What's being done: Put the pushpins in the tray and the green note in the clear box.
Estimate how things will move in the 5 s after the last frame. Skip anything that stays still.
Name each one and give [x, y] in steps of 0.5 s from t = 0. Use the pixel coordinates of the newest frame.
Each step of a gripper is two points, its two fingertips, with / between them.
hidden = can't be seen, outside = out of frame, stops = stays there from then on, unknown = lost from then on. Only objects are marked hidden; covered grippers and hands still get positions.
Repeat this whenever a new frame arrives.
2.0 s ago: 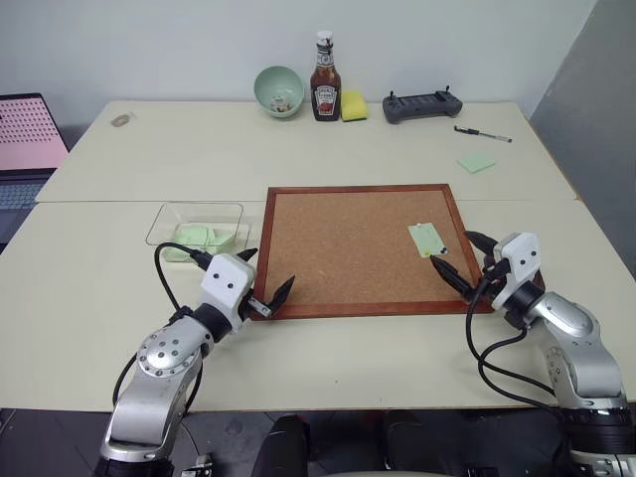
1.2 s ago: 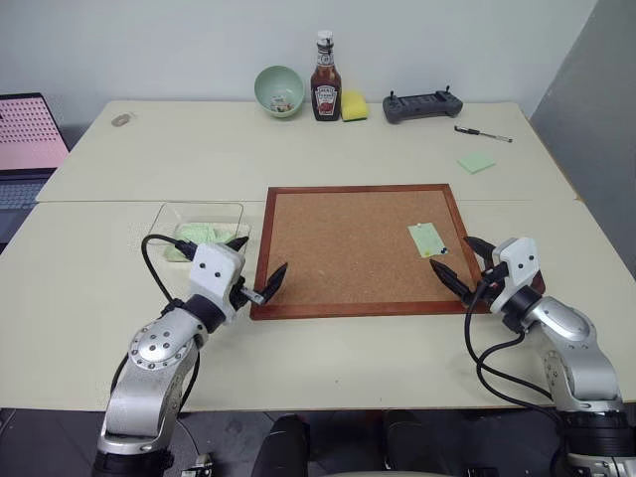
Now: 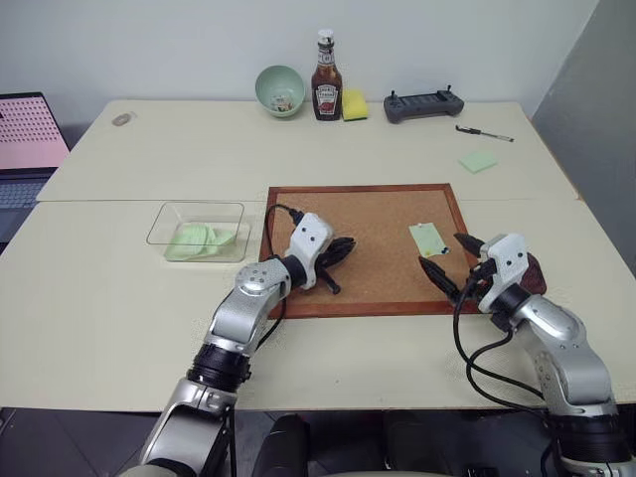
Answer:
green pushpin: [419, 225] [419, 225] [419, 225] [419, 225] [419, 225] [413, 212] [465, 204] [519, 262] [513, 258] hidden hidden
left gripper: [353, 238]/[356, 242] [362, 254]/[364, 257] [361, 254]/[363, 257] [361, 253]/[363, 256] [361, 253]/[363, 256] [363, 254]/[365, 257] stops
right gripper: [418, 256]/[454, 235] [409, 238]/[440, 219] [409, 229]/[430, 217] [414, 227]/[421, 221] [413, 226]/[418, 222] [411, 214]/[415, 210] [463, 206]/[467, 201] [516, 265]/[519, 260] [528, 284]/[533, 269] [461, 272]/[479, 248] [424, 261]/[440, 240]

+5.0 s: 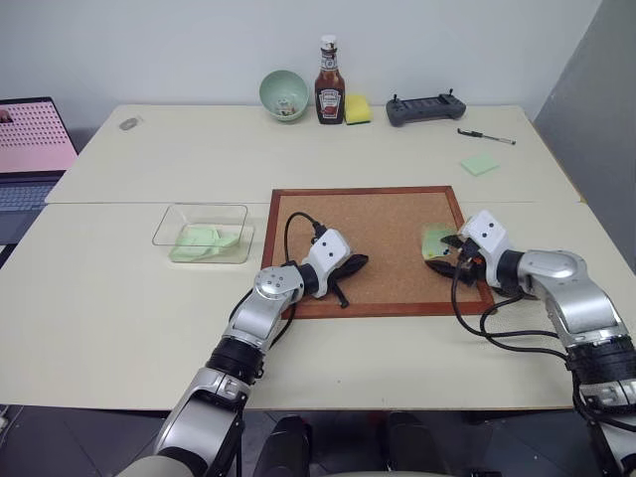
green paper note: [437, 241] [436, 240] [438, 243] [436, 244] [434, 244] [437, 246] [436, 245] [438, 246] [434, 238] [435, 240] [424, 245]
blue pushpin: [443, 249] [443, 249] [442, 248] [476, 255] [518, 264] [513, 271] [513, 271] hidden hidden hidden hidden
right gripper: [424, 261]/[440, 240] [434, 255]/[441, 243] [440, 249]/[442, 246] [474, 256]/[476, 253] [516, 266]/[518, 262] [526, 282]/[536, 268] [506, 273]/[523, 243] [429, 272]/[446, 248] [421, 262]/[437, 241] [423, 253]/[426, 249] [420, 253]/[422, 248]

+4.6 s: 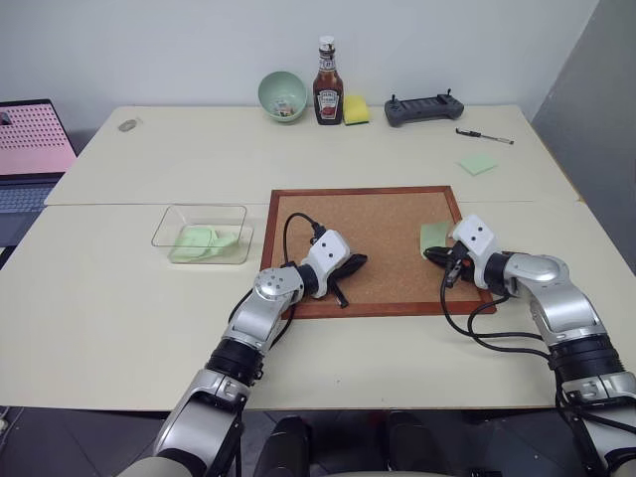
green paper note: [435, 240] [421, 247] [406, 254] [404, 236] [395, 248] [391, 254] [389, 256] [391, 255] [397, 252] [405, 246] [413, 240]
yellow pushpin: [426, 252] [422, 251] [418, 250] [412, 246] [408, 245] [404, 244] [402, 243] [402, 241] [402, 236] [409, 229] [413, 222]
left gripper: [366, 255]/[368, 258] [360, 248]/[368, 256] [354, 240]/[369, 253] [359, 232]/[379, 265] [373, 228]/[394, 257] [381, 232]/[401, 261] [387, 244]/[401, 269] [394, 254]/[399, 266] [393, 262]/[396, 266] stops
right gripper: [423, 253]/[426, 249] [419, 252]/[421, 248] [414, 252]/[416, 247] [408, 248]/[411, 243] [404, 247]/[407, 242] [400, 246]/[403, 241] [398, 245]/[401, 240] [398, 243]/[401, 238] [399, 238]/[401, 234] [405, 230]/[408, 226] [410, 222]/[412, 219]

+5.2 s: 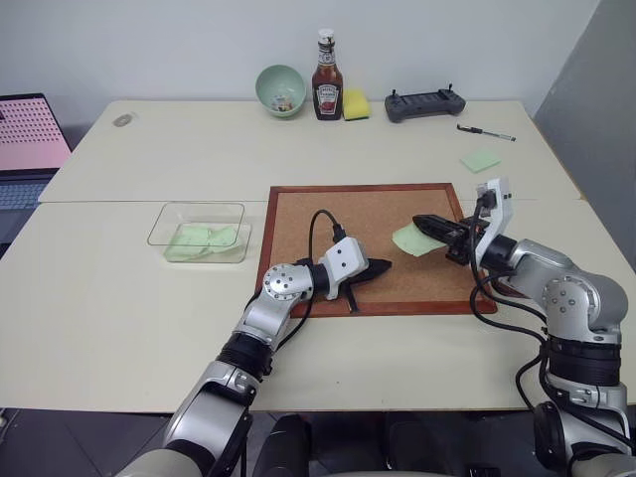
green paper note: [417, 238] [415, 242] [414, 243] [413, 245] [416, 246] [418, 245] [411, 244] [404, 244] [407, 244] [407, 244] [404, 233]
yellow pushpin: [415, 220] [411, 221] [410, 221] [409, 222] [408, 223] [417, 224] [466, 238] [515, 252] [522, 269] [527, 267] hidden
left gripper: [390, 261]/[392, 264] [389, 241]/[399, 247] [387, 236]/[403, 242] [398, 238]/[417, 243] [409, 238]/[420, 241] [410, 236]/[413, 238] [404, 236]/[407, 238] [398, 236]/[401, 238] [400, 236]/[403, 238] [400, 236]/[403, 238] [397, 224]/[400, 227]
right gripper: [412, 220]/[414, 217] [408, 220]/[410, 217] [407, 220]/[409, 217] [406, 221]/[408, 218] [405, 222]/[407, 219] [414, 224]/[416, 220] [463, 238]/[466, 234] [512, 252]/[515, 248] [514, 277]/[523, 267] [511, 286]/[530, 264] [496, 269]/[522, 241]

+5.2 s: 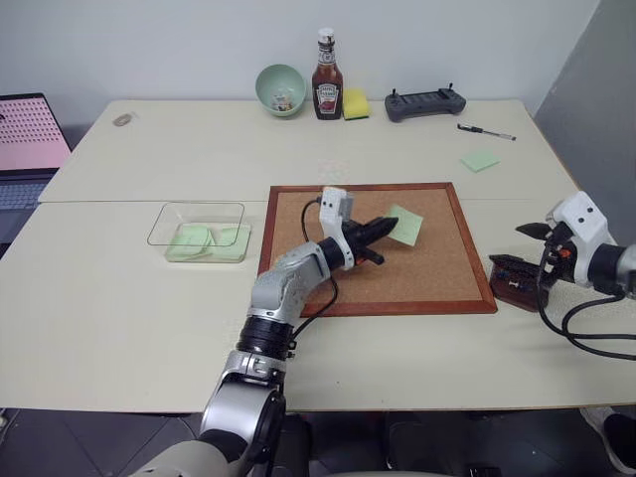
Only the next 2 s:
green paper note: [402, 226] [257, 187] [182, 207] [189, 227] [193, 238]
left gripper: [396, 217]/[399, 220] [247, 180]/[251, 183] [172, 199]/[177, 201] [168, 199]/[198, 206] [177, 188]/[217, 199]
right gripper: [489, 256]/[516, 229] [379, 242]/[393, 204] [328, 260]/[338, 220] [323, 260]/[333, 220] [322, 258]/[333, 217]

